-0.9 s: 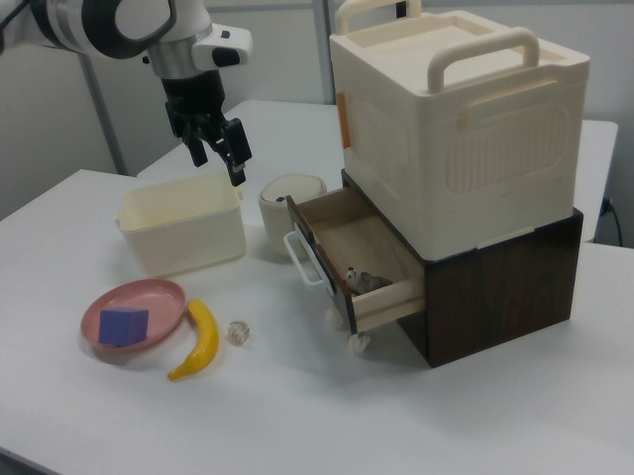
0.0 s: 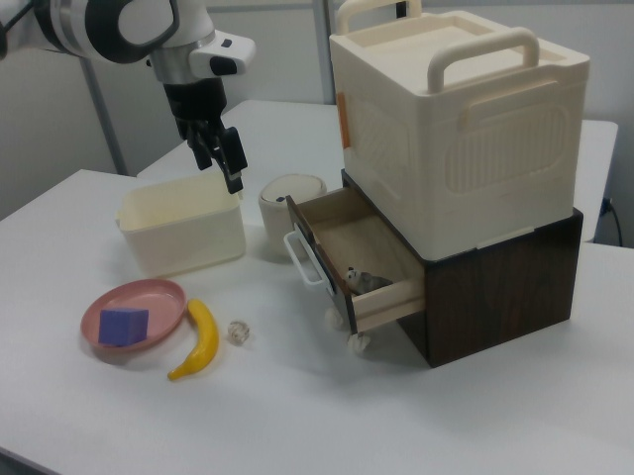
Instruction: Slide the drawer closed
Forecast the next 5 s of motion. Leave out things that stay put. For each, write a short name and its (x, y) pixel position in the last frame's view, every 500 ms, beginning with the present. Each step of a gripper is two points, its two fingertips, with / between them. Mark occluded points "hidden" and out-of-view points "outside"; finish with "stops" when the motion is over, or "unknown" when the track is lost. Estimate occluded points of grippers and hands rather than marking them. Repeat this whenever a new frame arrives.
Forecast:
wooden drawer with white handle: (355, 257) (355, 257) (355, 257) (355, 257) (355, 257) (356, 257) (357, 257) (383, 250) (409, 243) (420, 240) (420, 240)
robot gripper: (205, 168)/(236, 191) (205, 169)/(235, 194) (205, 170)/(235, 197) (207, 194)/(230, 218) (219, 230)/(231, 248) (260, 249)/(261, 266) (300, 267)/(292, 283) (327, 261)/(324, 278) (354, 256)/(356, 273) (334, 243)/(340, 260) (283, 226)/(289, 240)

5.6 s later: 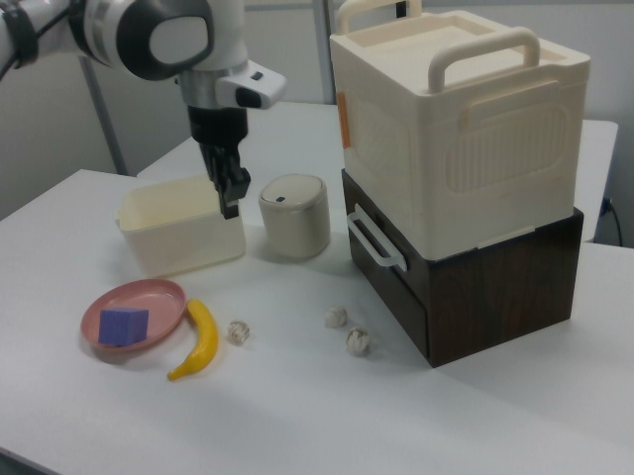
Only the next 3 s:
robot gripper: (224, 206)/(232, 218) (213, 196)/(233, 208) (202, 186)/(235, 199) (194, 178)/(236, 192) (193, 179)/(238, 192) (191, 170)/(237, 183) (190, 164)/(237, 177)

